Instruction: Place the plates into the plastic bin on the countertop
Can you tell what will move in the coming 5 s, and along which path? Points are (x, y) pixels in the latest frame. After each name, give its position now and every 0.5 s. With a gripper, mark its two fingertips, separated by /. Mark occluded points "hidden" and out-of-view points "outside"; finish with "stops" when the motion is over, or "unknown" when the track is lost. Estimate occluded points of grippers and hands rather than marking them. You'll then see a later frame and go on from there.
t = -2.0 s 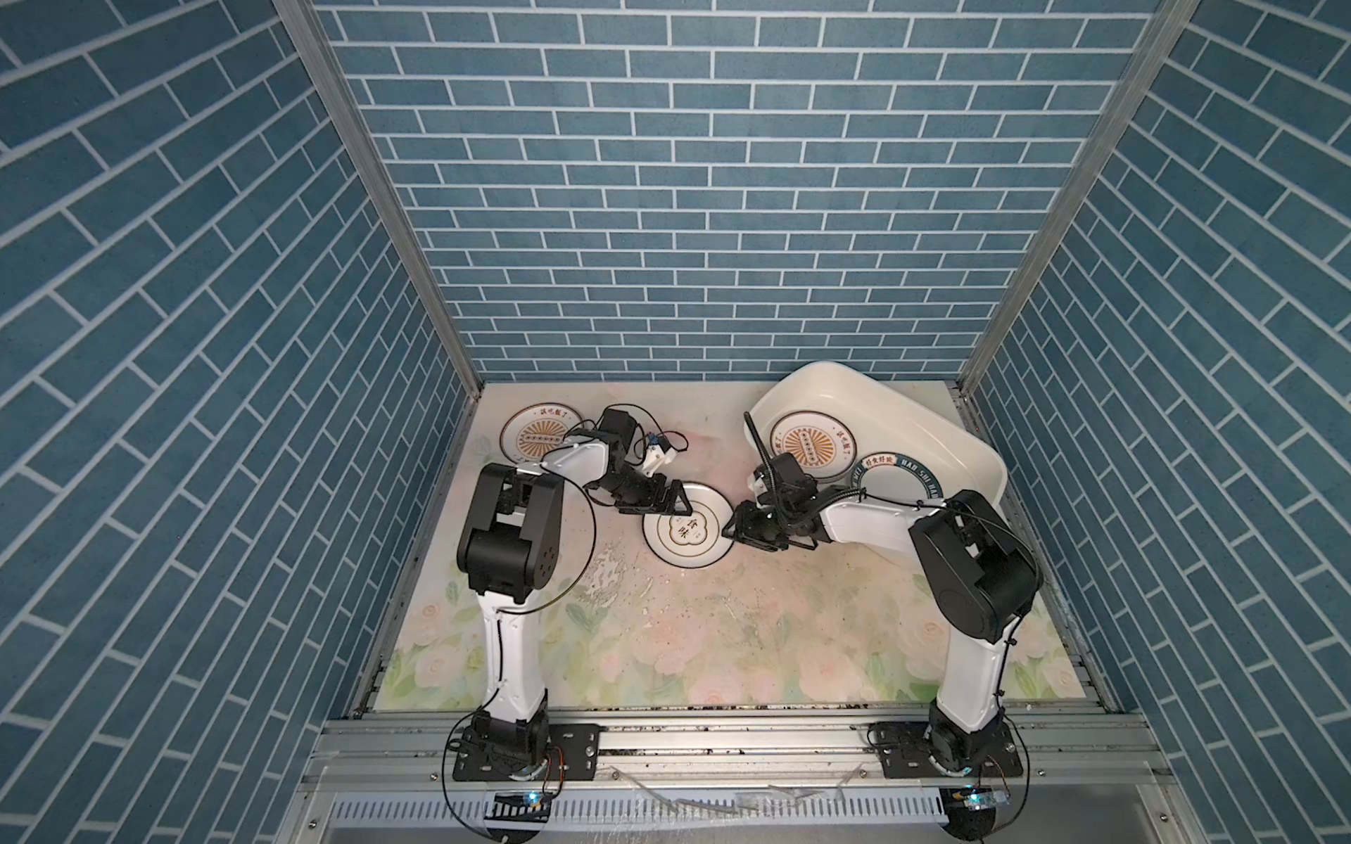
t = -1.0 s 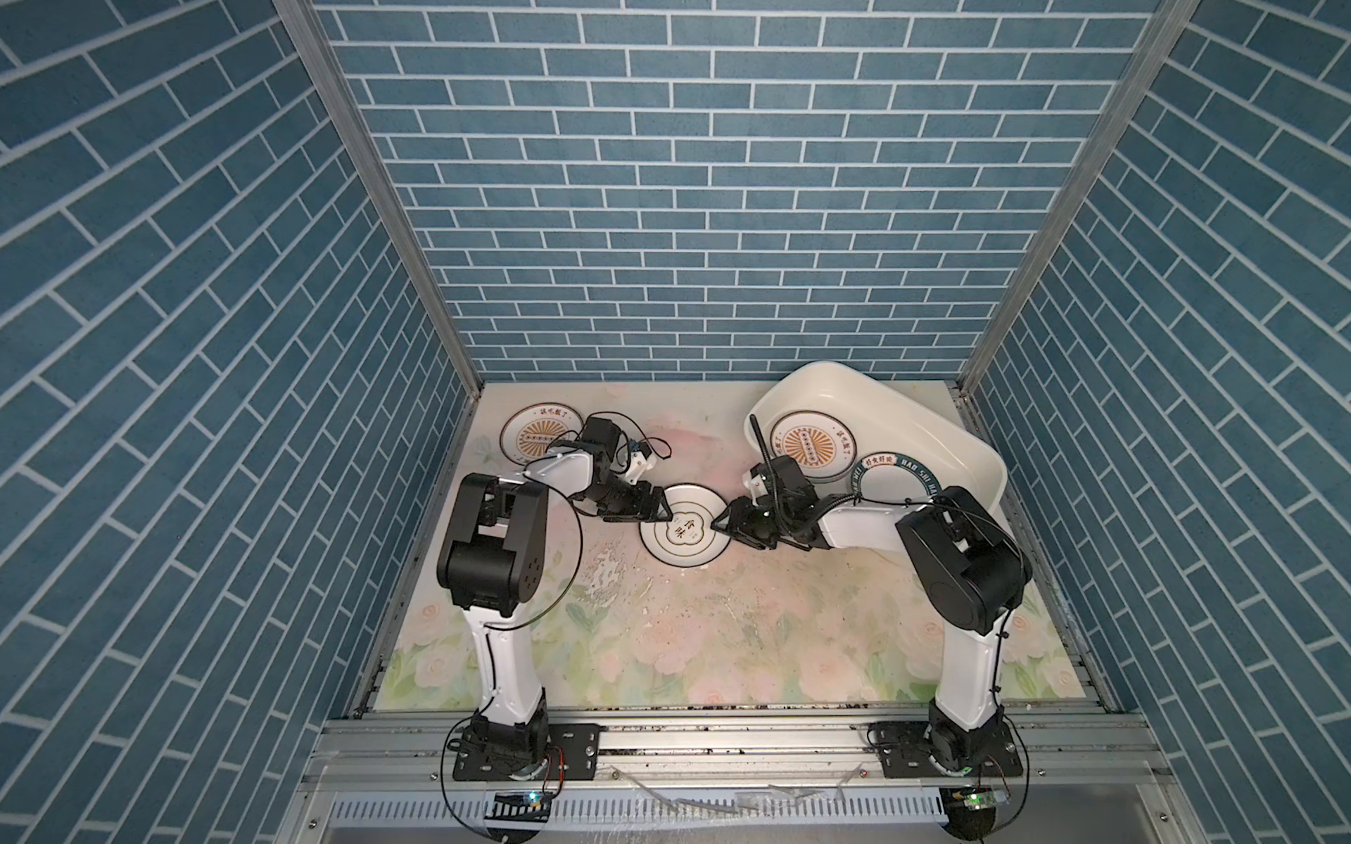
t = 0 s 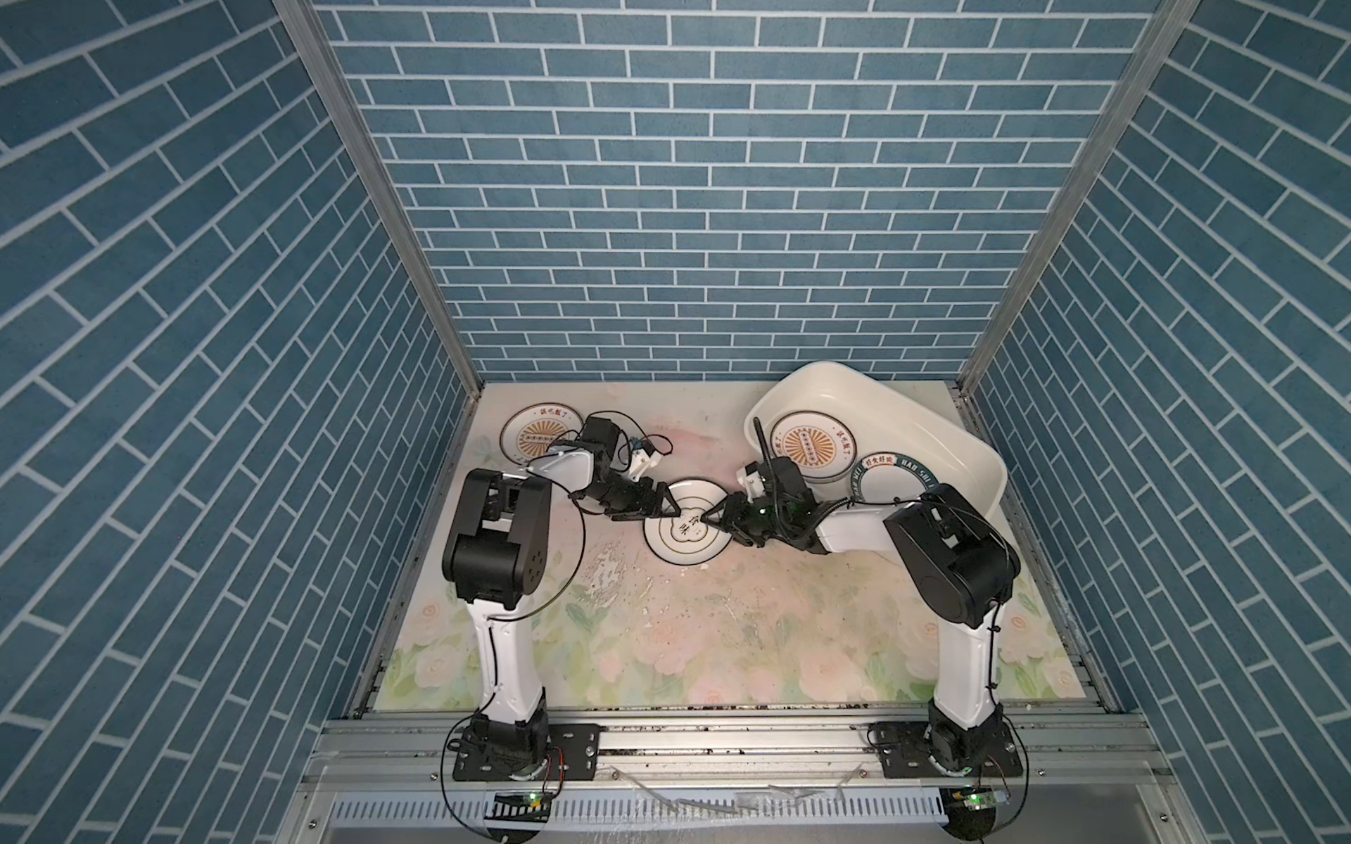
white plate with black rings: (688, 521) (690, 520) (690, 519) (690, 519) (690, 519) (691, 510) (700, 492) (741, 449) (821, 433) (870, 459) (891, 473)
robot's left gripper: (651, 517)/(680, 515) (654, 518)/(682, 516) (655, 518)/(682, 516) (654, 518)/(682, 517) (647, 520)/(676, 517) (629, 512)/(659, 507) (605, 483)/(634, 476) stops
robot's right gripper: (701, 519)/(712, 527) (700, 519)/(707, 525) (701, 521)/(706, 524) (701, 520)/(704, 523) (704, 517)/(707, 520) (705, 508)/(708, 511) (712, 494)/(715, 497) (752, 447)/(755, 451) (846, 429)/(847, 434) (883, 463)/(884, 468) (911, 473)/(912, 479)

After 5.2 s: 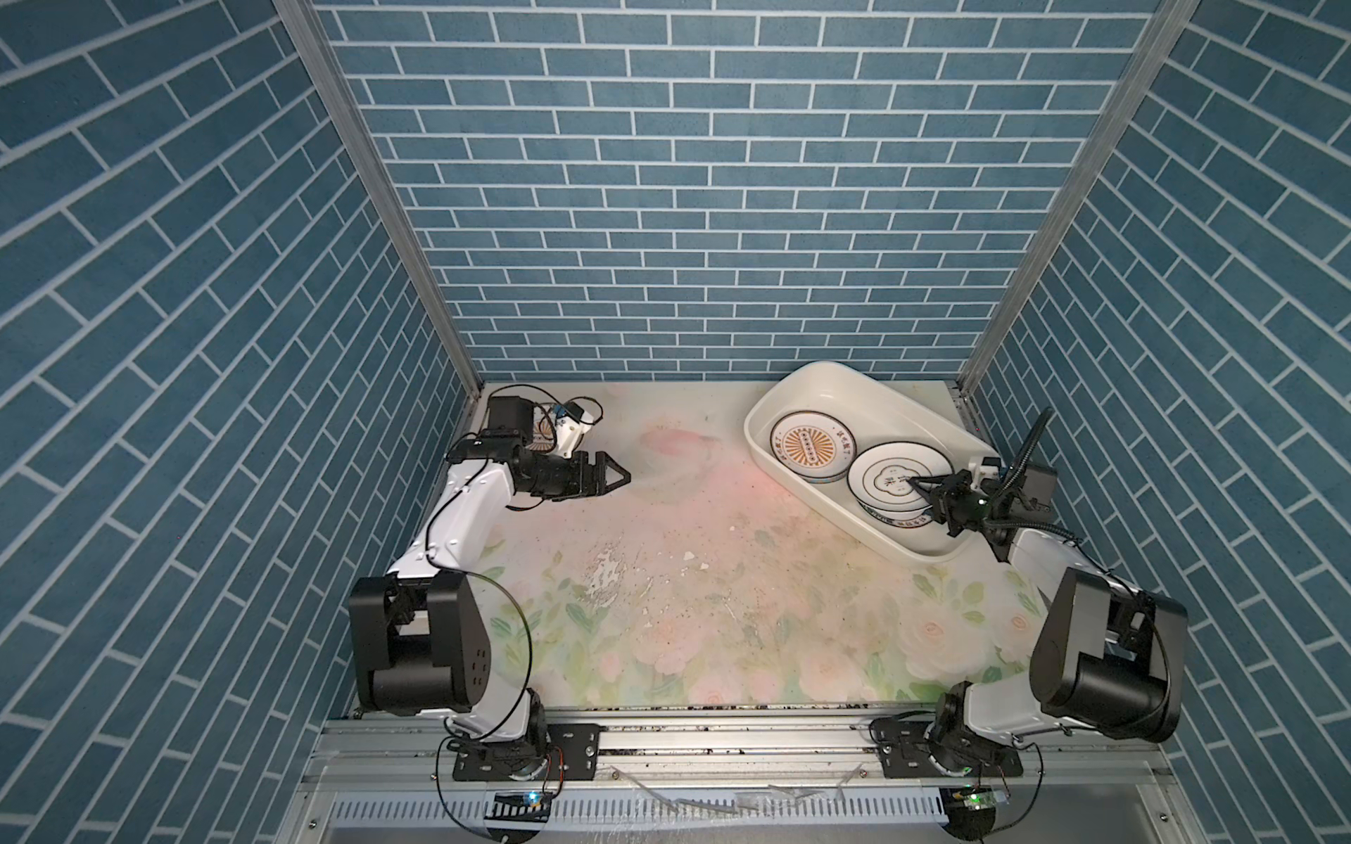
robot's left gripper: (596, 483)/(629, 478) (598, 481)/(630, 476) (598, 481)/(630, 476) (599, 485)/(631, 480) (600, 487)/(631, 482) (602, 489)/(632, 483) (601, 479)/(633, 471) (567, 443)/(609, 436) (524, 402)/(569, 393) (505, 404)/(551, 402) (486, 406)/(531, 402)
robot's right gripper: (910, 481)/(912, 486) (910, 490)/(913, 496) (910, 490)/(916, 502) (915, 498)/(925, 514) (924, 498)/(937, 514) (920, 500)/(936, 515) (934, 502)/(954, 517) (944, 448)/(965, 462) (838, 442)/(855, 447) (779, 462)/(795, 465) (773, 470)/(789, 474)

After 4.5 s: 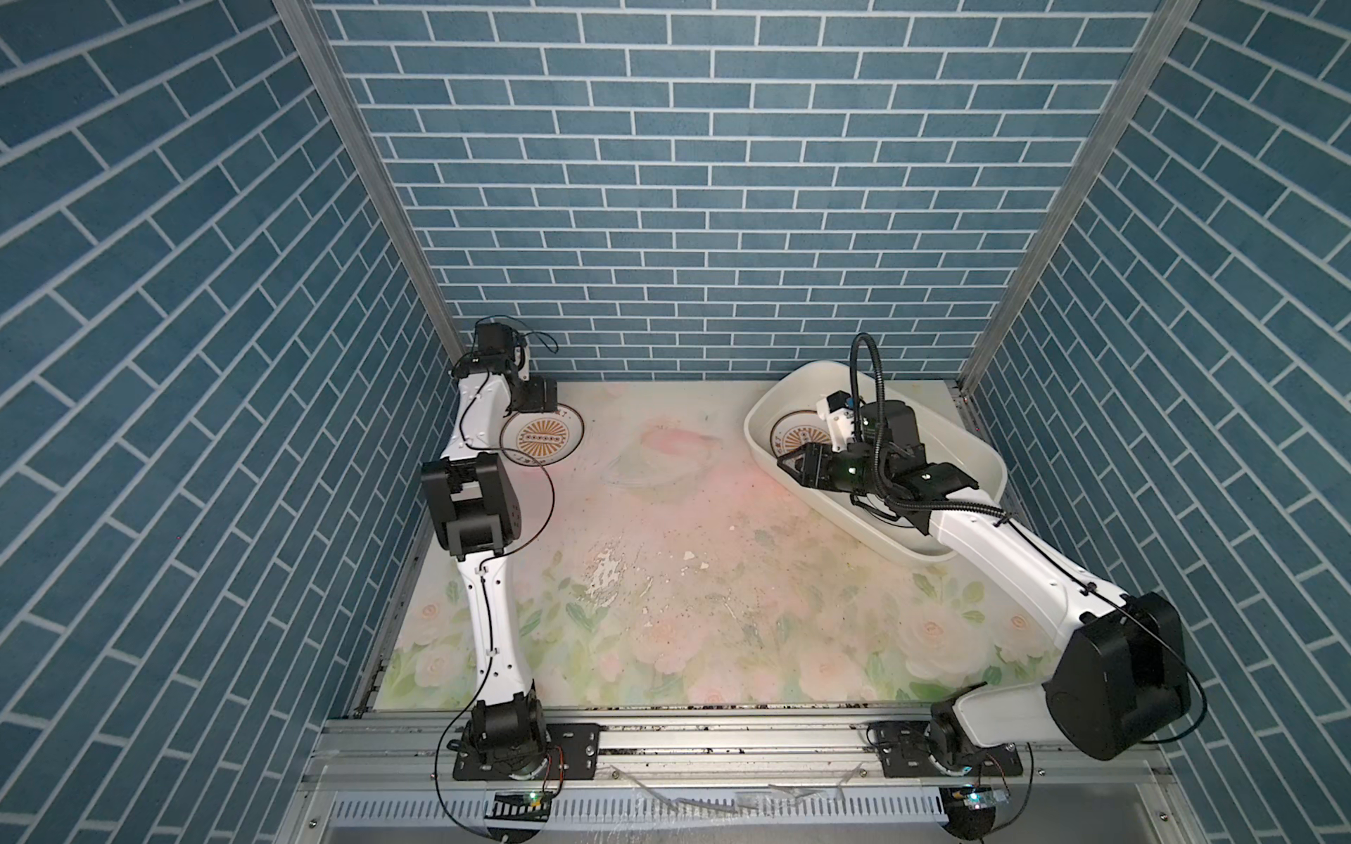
plate with orange sunburst: (543, 435) (543, 435) (543, 435) (543, 435) (543, 435) (556, 440) (599, 463) (636, 482) (648, 487) stops
robot's left gripper: (505, 404)/(551, 402) (486, 406)/(531, 402) (501, 418)/(543, 413) (501, 415)/(544, 414) (499, 422)/(541, 426) (521, 428)/(559, 437) (567, 454)/(597, 468) (600, 482)/(624, 496) (597, 476)/(626, 488) (609, 466)/(635, 475) (611, 477)/(637, 485)
robot's right gripper: (779, 462)/(795, 465) (773, 470)/(789, 474) (767, 479)/(783, 482) (764, 481)/(780, 484) (764, 481)/(780, 484) (759, 476)/(775, 479) (705, 473)/(721, 476) (688, 502)/(705, 507) (687, 502)/(705, 508) (678, 485)/(693, 493) (673, 482)/(686, 490)

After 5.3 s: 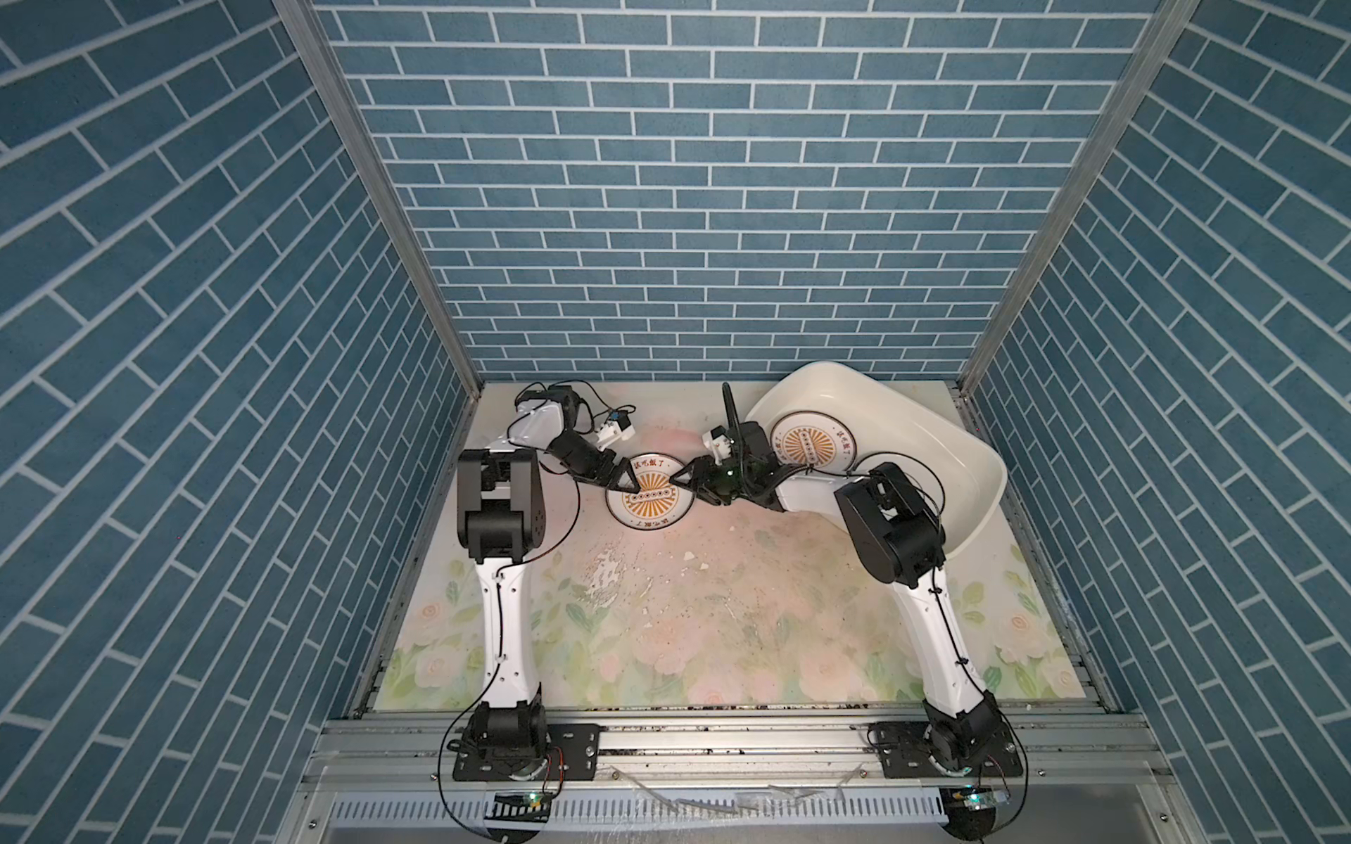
plate with orange sunburst: (650, 492) (655, 495) (655, 498) (654, 496) (665, 473) (697, 409) (767, 395) (825, 417) (834, 444) stops
robot's left gripper: (613, 484)/(638, 491) (622, 484)/(646, 488) (626, 484)/(651, 488) (612, 472)/(638, 475) (576, 433)/(605, 436) (575, 451)/(605, 456) (573, 461)/(605, 466) stops
robot's right gripper: (669, 481)/(681, 489) (665, 488)/(674, 494) (666, 494)/(669, 496) (667, 495)/(670, 498) (669, 472)/(671, 475) (709, 405)/(710, 408) (795, 385)/(795, 389) (841, 421)/(841, 425) (847, 441)/(850, 445) (846, 455)/(849, 461) (840, 449)/(853, 461)

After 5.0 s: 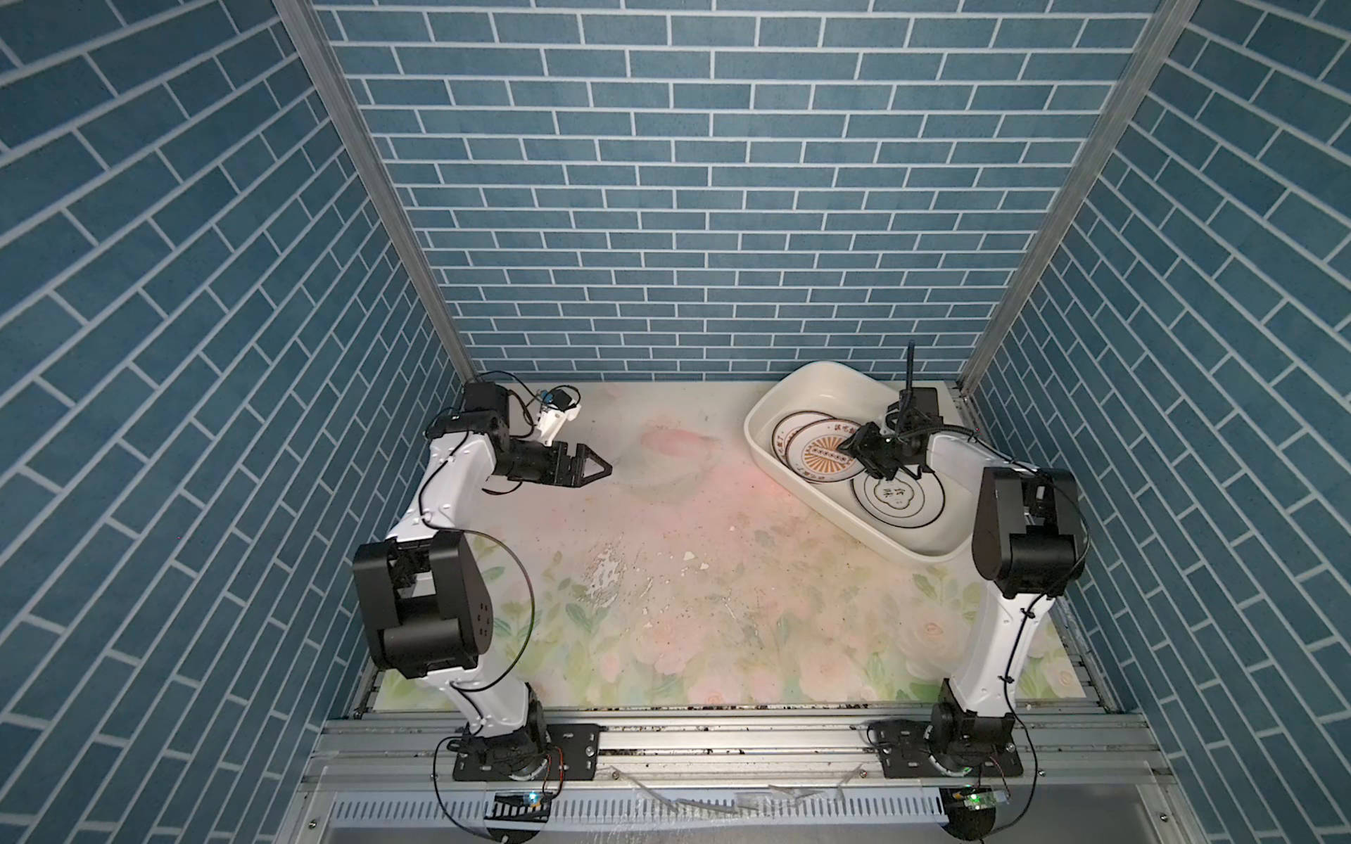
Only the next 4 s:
robot's left gripper: (579, 468)/(610, 470) (581, 469)/(611, 471) (582, 470)/(611, 473) (572, 463)/(607, 465) (536, 489)/(584, 489) (515, 508)/(564, 502) stops
robot's right gripper: (840, 449)/(853, 461) (852, 454)/(869, 466) (843, 449)/(860, 460) (838, 435)/(858, 447) (857, 450)/(904, 455) (905, 504)/(958, 514) (911, 494)/(965, 504) (915, 484)/(967, 494) unknown

